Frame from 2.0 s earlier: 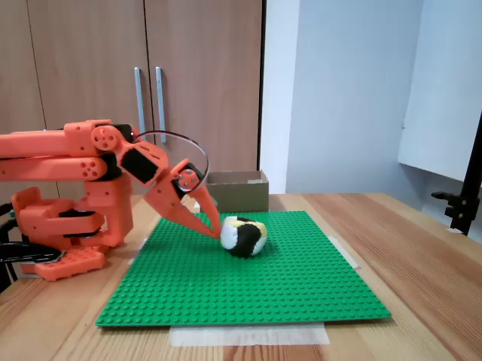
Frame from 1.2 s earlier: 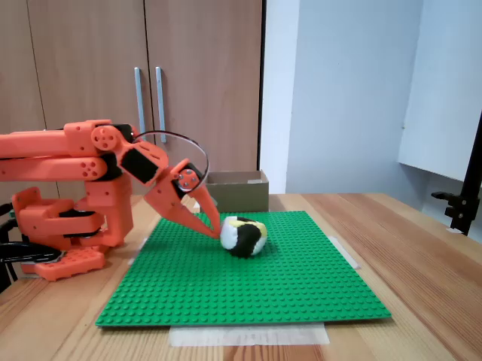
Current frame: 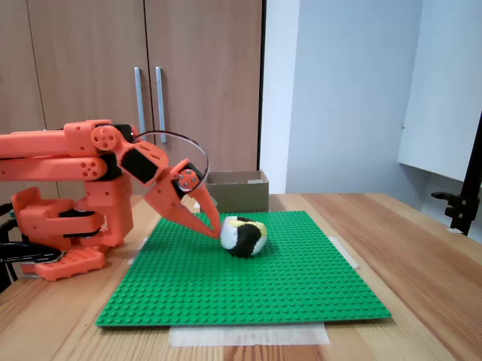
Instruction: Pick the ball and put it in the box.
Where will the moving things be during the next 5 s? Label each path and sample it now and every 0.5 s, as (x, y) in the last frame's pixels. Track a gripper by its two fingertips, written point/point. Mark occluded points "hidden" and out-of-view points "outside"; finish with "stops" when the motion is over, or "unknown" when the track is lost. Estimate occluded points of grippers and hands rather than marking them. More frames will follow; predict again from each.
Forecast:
gripper: (213, 250)/(213, 250) (213, 250)/(213, 250) (213, 250)/(213, 250) (213, 250)/(213, 250) (213, 250)/(213, 250) (213, 250)/(213, 250) (212, 241)/(212, 241) (221, 221)/(221, 221) (232, 203)/(232, 203) (229, 196)/(230, 196) (229, 201)/(234, 201)

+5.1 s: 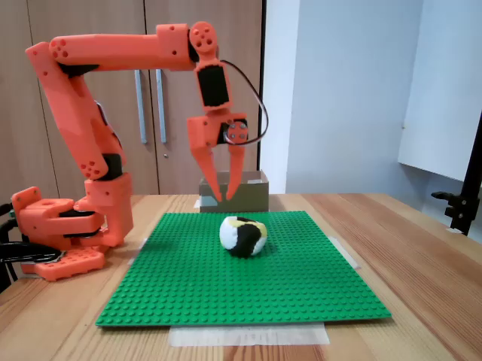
gripper: (229, 204)/(234, 203) (225, 213)/(246, 212) (218, 216)/(263, 217) (216, 226)/(264, 228) (218, 233)/(263, 233) (221, 236)/(268, 235) (226, 237)/(267, 234) (227, 237)/(262, 234) (228, 237)/(261, 234) (227, 236)/(260, 233) (228, 235)/(250, 234)

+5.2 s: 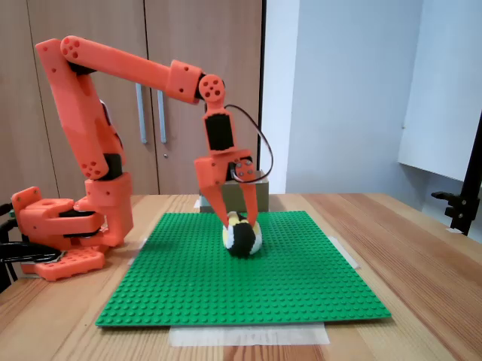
black, white and yellow ball: (242, 235) (241, 233) (242, 228) (249, 211) (256, 185) (253, 168) (246, 158) (240, 148) (236, 147) (233, 155) (234, 157)
gripper: (228, 235)/(242, 234) (230, 235)/(234, 234) (233, 231)/(237, 231) (251, 209)/(255, 208) (259, 182)/(262, 181) (257, 158)/(259, 157) (247, 150)/(249, 149) (241, 144)/(243, 142) (237, 142)/(238, 140) (234, 155)/(236, 154) (236, 155)/(237, 153)

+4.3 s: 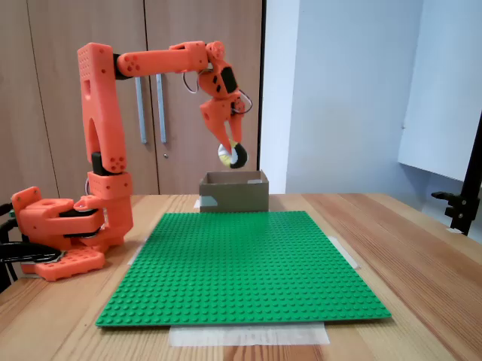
black, white and yellow ball: (233, 154) (234, 156) (234, 159) (235, 168) (236, 188) (236, 192) stops
gripper: (234, 152)/(236, 150) (235, 154)/(237, 153) (235, 156)/(237, 154) (235, 158)/(242, 153) (232, 160)/(243, 153) (229, 162)/(240, 156) (238, 168)/(243, 165) (237, 179)/(237, 179) (226, 205)/(226, 205) (221, 222)/(221, 222) (217, 230)/(217, 230)

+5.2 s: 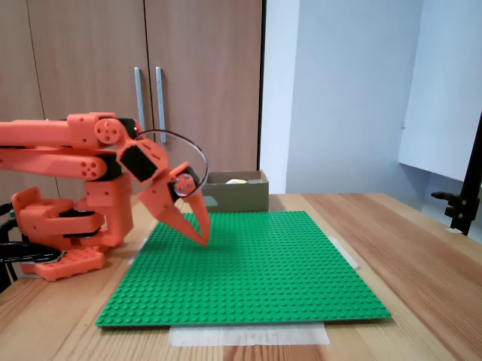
gripper: (212, 240)/(212, 240) (207, 252)/(207, 252) stops

